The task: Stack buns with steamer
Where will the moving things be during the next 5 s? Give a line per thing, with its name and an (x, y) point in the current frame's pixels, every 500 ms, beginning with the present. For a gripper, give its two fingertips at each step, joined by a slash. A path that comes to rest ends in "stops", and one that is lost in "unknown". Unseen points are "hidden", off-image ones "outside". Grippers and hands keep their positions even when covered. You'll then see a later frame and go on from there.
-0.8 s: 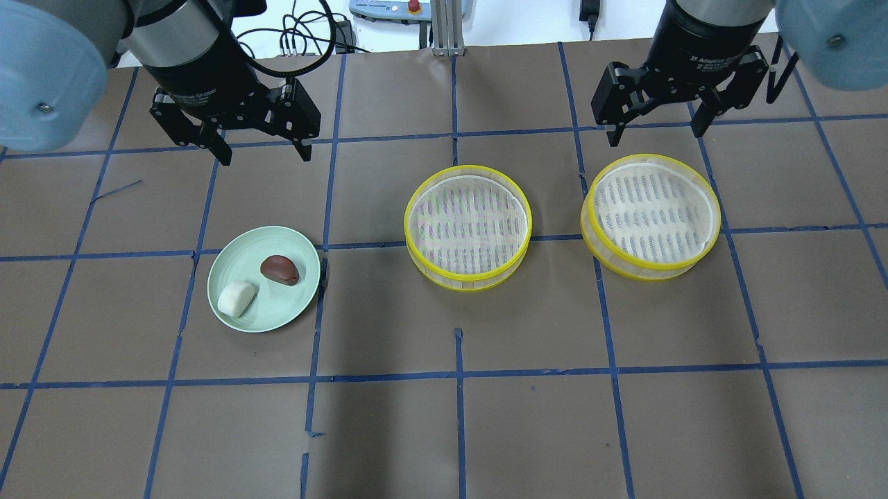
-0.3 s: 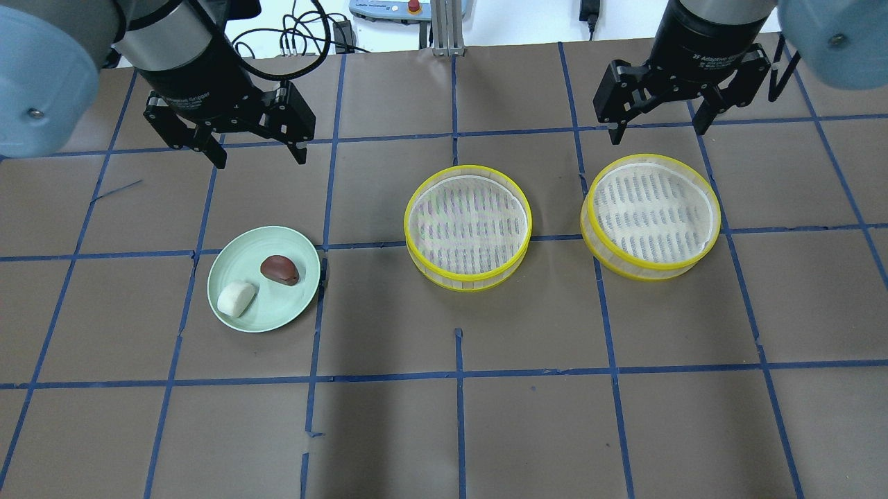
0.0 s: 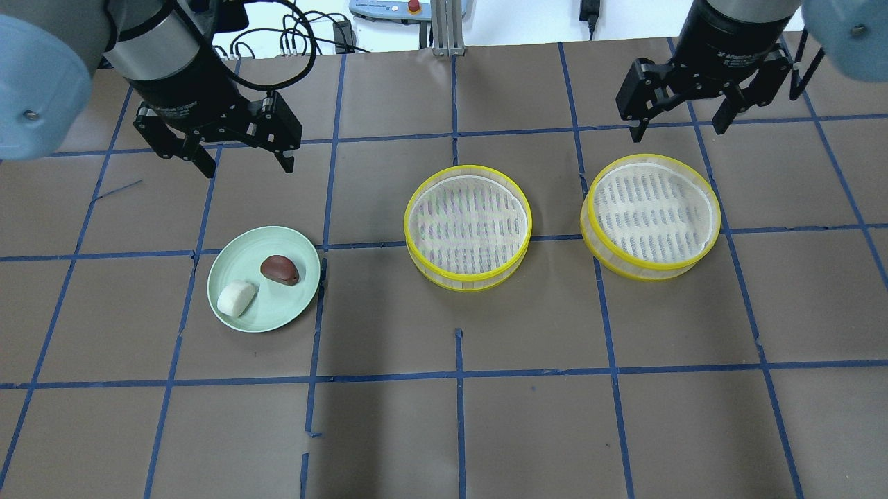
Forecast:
white bun: (236, 298) (236, 298) (236, 298) (236, 298) (236, 294) (239, 266) (337, 234) (440, 214) (424, 220) stops
yellow-rimmed steamer basket: (651, 216) (651, 216) (651, 216) (651, 216) (651, 216) (651, 216) (660, 211) (666, 196) (666, 187) (600, 163) (514, 158)
robot's left gripper: (217, 174)/(288, 168) (199, 236)/(257, 240) (213, 261)/(258, 276) (231, 280)/(268, 296) (243, 288)/(254, 293) (247, 253)/(254, 254) (339, 224)/(346, 221) (438, 203)/(444, 197) (425, 211)/(458, 180) (323, 218)/(372, 209) (248, 257)/(295, 265)
robot's right gripper: (637, 135)/(713, 128) (687, 141)/(755, 136) (705, 168)/(763, 163) (705, 194)/(758, 192) (693, 216)/(741, 213) (704, 218)/(723, 216) (718, 202)/(723, 202) (726, 187)/(731, 187) (727, 177)/(733, 176) (675, 148)/(681, 148) (562, 173)/(568, 174)

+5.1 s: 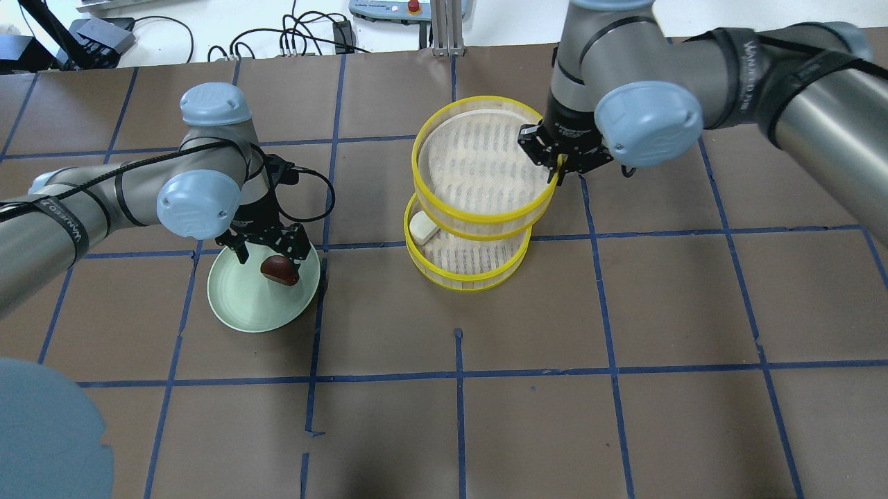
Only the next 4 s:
brown bun: (279, 270) (286, 270) (279, 237) (332, 192) (400, 173) (421, 184) (425, 207) stops
yellow-rimmed steamer basket: (484, 168) (469, 198) (468, 203) stops
robot's left gripper: (253, 266)/(299, 273) (271, 274)/(310, 278) (271, 242)/(283, 242) (325, 201)/(335, 194) (404, 183)/(412, 167) (412, 191)/(431, 154) (394, 188)/(423, 138) (296, 168)/(348, 145) (240, 142)/(311, 135)
robot's right gripper: (546, 184)/(551, 185) (533, 208)/(538, 208) (531, 210)/(536, 211) (531, 213)/(536, 213) (527, 216)/(543, 218) (541, 178)/(598, 184) (607, 132)/(677, 136) (618, 138)/(700, 139) (617, 143)/(700, 144)

